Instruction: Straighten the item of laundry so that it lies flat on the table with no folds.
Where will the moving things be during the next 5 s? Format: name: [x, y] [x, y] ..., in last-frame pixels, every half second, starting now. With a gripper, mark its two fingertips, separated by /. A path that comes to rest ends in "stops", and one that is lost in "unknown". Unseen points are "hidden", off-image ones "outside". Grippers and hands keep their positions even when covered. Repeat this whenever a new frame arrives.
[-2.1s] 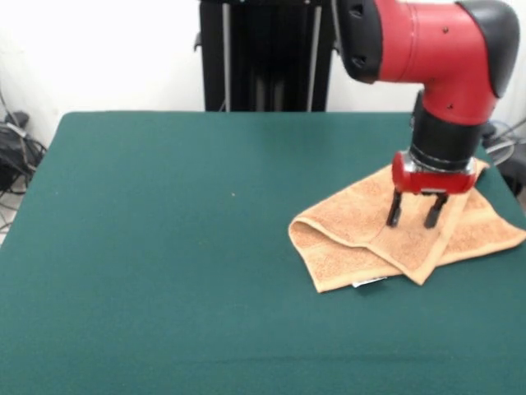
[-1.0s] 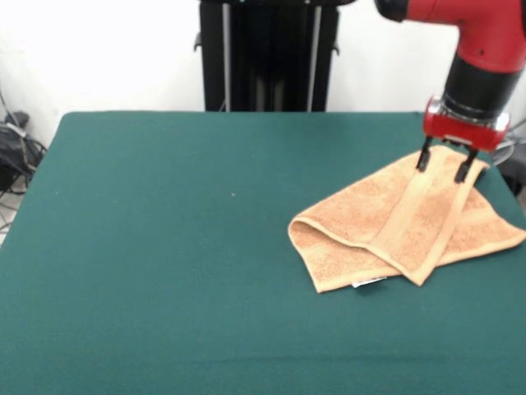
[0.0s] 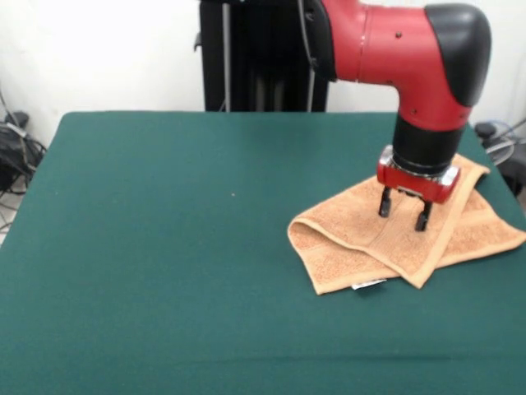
orange towel: [404, 226] [404, 226] [404, 226] [404, 226] [405, 226] [408, 226] [407, 227] [410, 226] [410, 230] [412, 231] [419, 236]
gripper: [416, 230]/[388, 221] [416, 230]/[388, 221] [411, 228]/[392, 222] [402, 225]/[402, 225] [402, 225]/[402, 225] [411, 207]/[411, 207] [406, 203]/[406, 203] [413, 203]/[408, 202] [425, 204]/[395, 200] [428, 204]/[398, 201] [469, 243]/[437, 240]

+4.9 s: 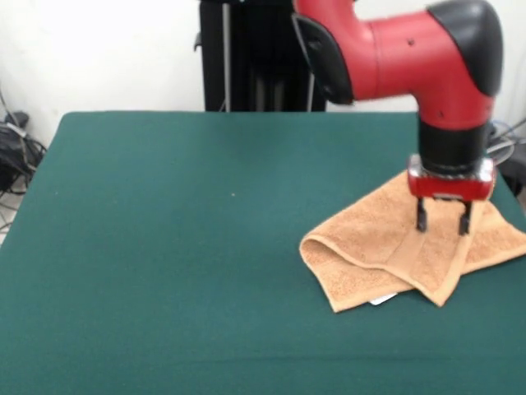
gripper: [463, 236]/[432, 234] [472, 245]/[440, 243] [472, 245]/[440, 243] [472, 246]/[440, 243] [474, 245]/[442, 243] [474, 245]/[442, 243] [458, 252]/[424, 249] [462, 254]/[428, 251] [465, 256]/[432, 253] [462, 261]/[429, 258] [462, 261]/[429, 258]

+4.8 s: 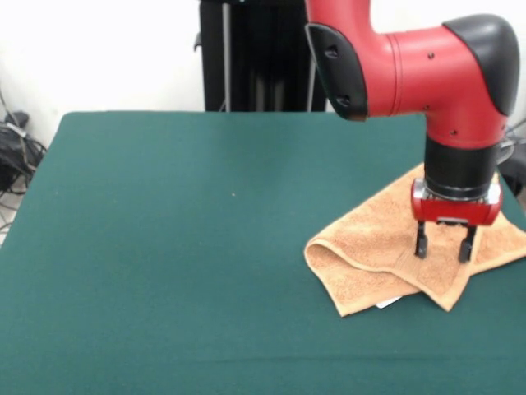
orange towel: [424, 236] [424, 236] [424, 236] [424, 236] [424, 236] [421, 236] [415, 235] [410, 232] [407, 227] [406, 211] [379, 180]
gripper: [462, 261]/[429, 258] [462, 261]/[429, 258] [462, 261]/[429, 258] [444, 259]/[444, 259] [444, 259]/[444, 259] [437, 245]/[437, 245] [404, 207]/[404, 207] [382, 202]/[382, 202] [395, 185]/[395, 185] [406, 143]/[406, 143] [346, 89]/[346, 89]

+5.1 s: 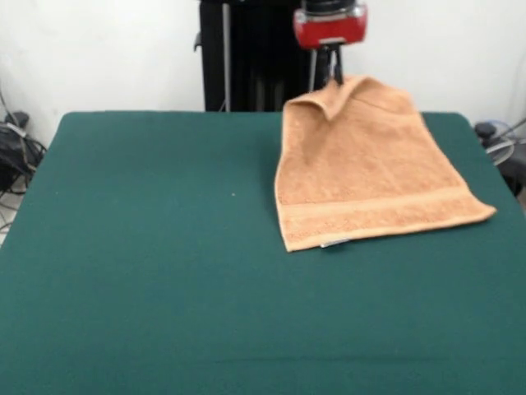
orange towel: [366, 168] [361, 169] [360, 171] [359, 171] [359, 171] [359, 171] [359, 171] [359, 171] [359, 171] [358, 171] [353, 170]
gripper: [336, 84]/[336, 84] [317, 94]/[317, 94] [332, 114]/[318, 118] [335, 114]/[312, 122] [323, 113]/[300, 120] [329, 82]/[304, 86] [366, 72]/[337, 76] [447, 148]/[419, 156] [434, 184]/[407, 191] [431, 184]/[405, 192] [423, 183]/[397, 191]

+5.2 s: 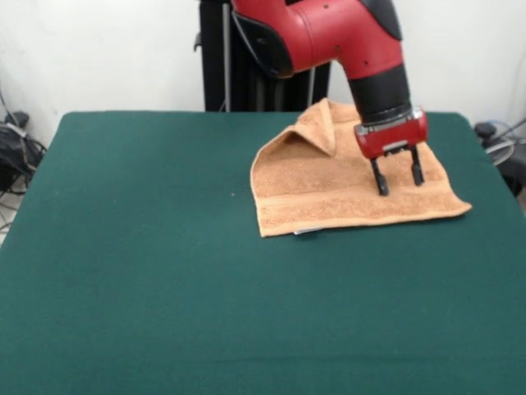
orange towel: [351, 170] [344, 169] [344, 169] [344, 169] [344, 169] [347, 174] [353, 185] stops
gripper: [419, 183]/[393, 191] [407, 182]/[381, 189] [407, 186]/[382, 192] [407, 190]/[382, 194] [407, 195]/[382, 195] [409, 197]/[383, 196] [419, 229]/[390, 228] [442, 251]/[410, 249] [460, 251]/[424, 248] [468, 252]/[431, 250] [464, 270]/[431, 270]

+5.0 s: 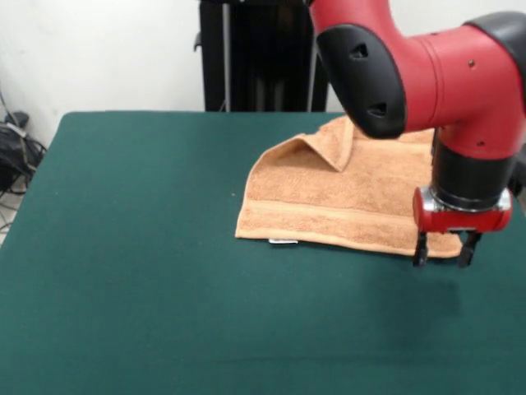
gripper: [463, 269]/[430, 270] [436, 237]/[406, 239] [431, 233]/[402, 234] [415, 220]/[386, 221] [396, 196]/[366, 197] [382, 205]/[355, 207] [382, 206]/[355, 209] [374, 192]/[348, 194] [359, 171]/[333, 173] [359, 164]/[334, 166] [357, 161]/[333, 164]

